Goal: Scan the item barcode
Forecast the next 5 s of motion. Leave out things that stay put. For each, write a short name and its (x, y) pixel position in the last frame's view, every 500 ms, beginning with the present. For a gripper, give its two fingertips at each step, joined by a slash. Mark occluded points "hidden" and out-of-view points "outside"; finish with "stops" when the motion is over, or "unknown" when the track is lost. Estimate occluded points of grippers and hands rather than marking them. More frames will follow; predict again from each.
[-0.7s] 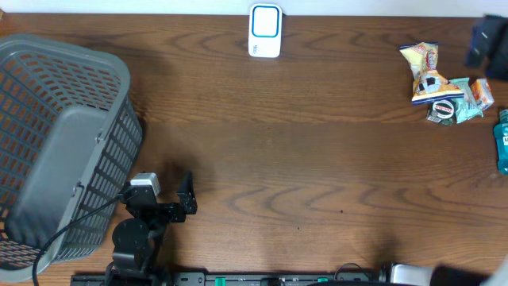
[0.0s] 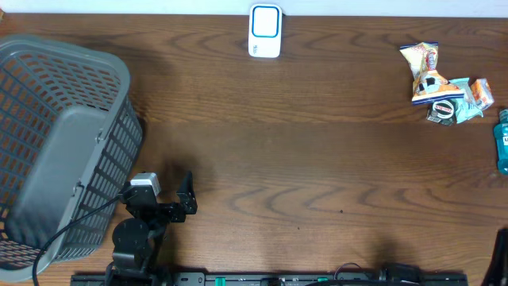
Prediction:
robot's left gripper: (150, 174)/(188, 173) (150, 174)/(188, 173) (150, 174)/(188, 173) (150, 174)/(188, 173) (150, 174)/(188, 173) (150, 174)/(188, 173) (150, 174)/(188, 173) (134, 168)/(176, 166) (121, 170)/(164, 164) (117, 167)/(160, 160) (119, 166)/(162, 160)
robot's right gripper: outside (458, 259)/outside (426, 182)/(484, 194) (405, 158)/(449, 170) (393, 158)/(431, 171) stops

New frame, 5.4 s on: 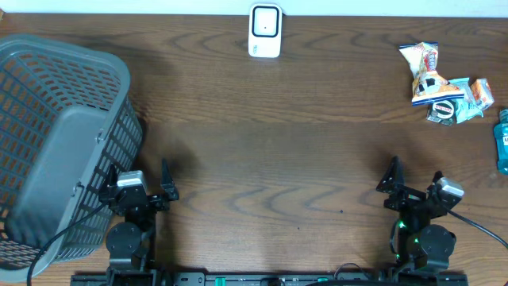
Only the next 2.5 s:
robot's right gripper: (398, 157)/(437, 171) (385, 161)/(431, 166) (384, 162)/(430, 165) (372, 163)/(418, 162) stops

